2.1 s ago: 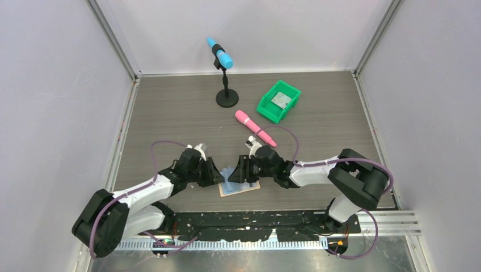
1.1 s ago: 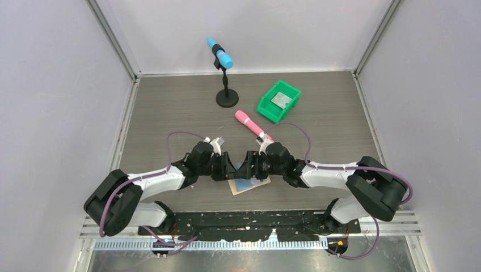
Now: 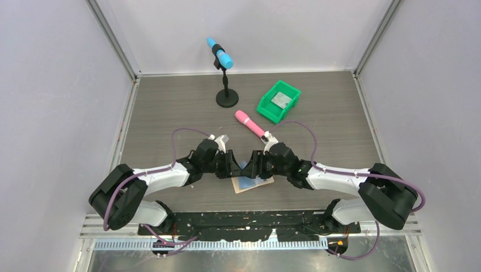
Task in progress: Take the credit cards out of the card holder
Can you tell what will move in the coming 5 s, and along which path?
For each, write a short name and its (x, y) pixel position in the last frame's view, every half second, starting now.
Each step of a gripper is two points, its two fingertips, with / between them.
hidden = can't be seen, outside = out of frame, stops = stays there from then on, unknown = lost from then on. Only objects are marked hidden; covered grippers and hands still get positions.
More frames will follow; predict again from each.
robot's left gripper: (240, 174)/(245, 173) (240, 175)/(244, 174) (241, 173)/(246, 172) (243, 173)/(247, 172) (243, 173)/(248, 172) (244, 172)/(249, 171) (231, 173)/(236, 172) (229, 172)/(234, 171) (234, 174)/(240, 173) (239, 178)/(245, 177) (241, 180)/(247, 179)
robot's right gripper: (241, 173)/(250, 172) (241, 174)/(252, 172) (246, 177)/(258, 172) (245, 179)/(256, 173) (247, 177)/(255, 173) (248, 178)/(253, 175) (252, 175)/(252, 174) (253, 176)/(254, 175) (256, 181)/(259, 181) (259, 183)/(267, 181) (260, 179)/(266, 178)

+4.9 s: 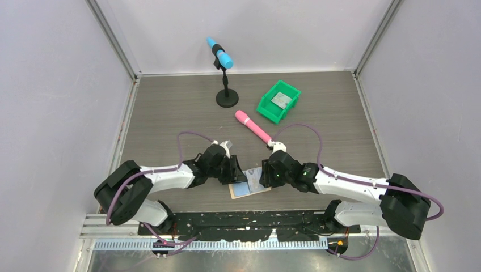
first silver credit card: (255, 179) (256, 179) (256, 179) (255, 179) (254, 179) (253, 179) (252, 180) (250, 180) (246, 181) (238, 181) (238, 189)
robot's left gripper: (241, 180)/(247, 179) (243, 179)/(249, 177) (246, 178)/(251, 176) (249, 177)/(250, 177) (248, 177)/(249, 177) (247, 180)/(248, 179) (246, 179)/(246, 179) (244, 179)/(244, 179) (242, 180)/(242, 180) (233, 180)/(234, 179) (233, 186)/(233, 186)
robot's right gripper: (261, 181)/(267, 180) (256, 178)/(262, 177) (256, 178)/(260, 177) (256, 178)/(260, 177) (257, 177)/(260, 176) (257, 176)/(261, 176) (257, 176)/(261, 176) (257, 176)/(261, 176) (258, 176)/(262, 176) (258, 174)/(262, 172) (251, 170)/(254, 167)

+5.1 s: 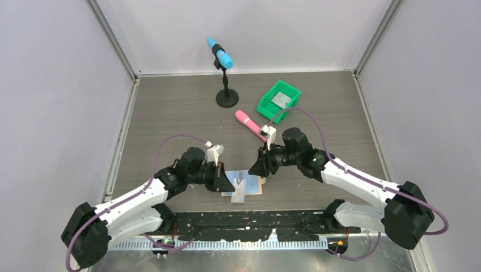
first silver credit card: (238, 191) (245, 193) (246, 193) (247, 178) (254, 137) (267, 116) (280, 98) stops
robot's left gripper: (234, 189)/(234, 189) (240, 190)/(240, 190) (241, 191)/(241, 191) (231, 181)/(243, 187) (209, 165)/(228, 172) (183, 159)/(206, 165) (180, 161)/(203, 167) (177, 162)/(200, 169) (176, 160)/(199, 167) (175, 161)/(198, 167) (178, 164)/(201, 170)
robot's right gripper: (249, 172)/(252, 168) (245, 182)/(247, 178) (245, 182)/(245, 182) (247, 170)/(247, 170) (259, 128)/(259, 128) (280, 101)/(280, 101) (287, 90)/(287, 90) (288, 91)/(288, 91) (291, 92)/(292, 92) (293, 89)/(296, 91) (284, 83)/(289, 87)

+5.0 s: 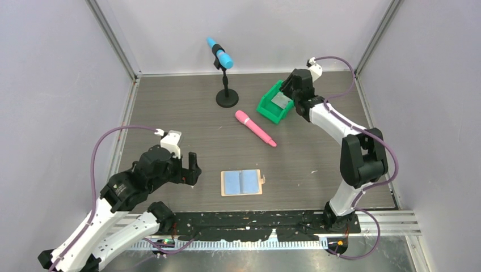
robot's left gripper: (178, 164)/(201, 170) (190, 169)/(212, 172) (207, 180)/(225, 179) (221, 183)/(232, 182) (226, 185)/(234, 184) stops
robot's right gripper: (283, 84)/(289, 88) (260, 137)/(269, 138) (246, 171)/(255, 171) (251, 177)/(259, 177) (252, 178)/(260, 178) (256, 177)/(265, 178) (255, 178)/(264, 179) (249, 178)/(256, 179) (242, 180)/(248, 180) (253, 179)/(260, 178) (260, 179)/(268, 179)

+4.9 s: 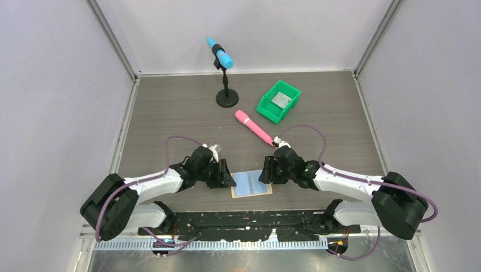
robot's left gripper: (228, 185)/(235, 184) (229, 185)/(236, 184) (231, 185)/(236, 184) (231, 185)/(236, 184) (231, 185)/(236, 184) (227, 185)/(233, 184) (233, 180)/(236, 180) (238, 182)/(239, 182) stops
robot's right gripper: (260, 179)/(268, 179) (258, 179)/(266, 179) (255, 180)/(263, 180) (247, 180)/(253, 180) (244, 180)/(251, 180) (247, 181)/(252, 181) (252, 179)/(257, 179) (252, 180)/(256, 180) (252, 179)/(254, 179) (253, 177)/(253, 177) (257, 175)/(257, 175)

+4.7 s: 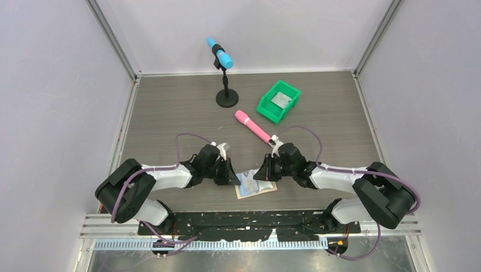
second silver credit card: (250, 182) (257, 177) (262, 174) (259, 173) (258, 168) (258, 169) (258, 172) (255, 179) (252, 186) (250, 190) (251, 192)
robot's left gripper: (239, 183)/(240, 183) (239, 183)/(240, 182) (238, 183)/(240, 182) (237, 174)/(246, 173) (247, 171)/(254, 168) (255, 171)/(256, 170) (254, 175)/(254, 175) (247, 189)/(248, 189) (247, 192)/(247, 192) stops
robot's right gripper: (255, 177)/(255, 177) (261, 172)/(261, 173) (267, 170)/(267, 170) (265, 170)/(265, 170) (265, 165)/(265, 165) (266, 165)/(266, 165) (261, 165)/(263, 165) (258, 160)/(262, 156) (253, 175)/(255, 171) (250, 179)/(253, 175) (252, 179)/(252, 179)

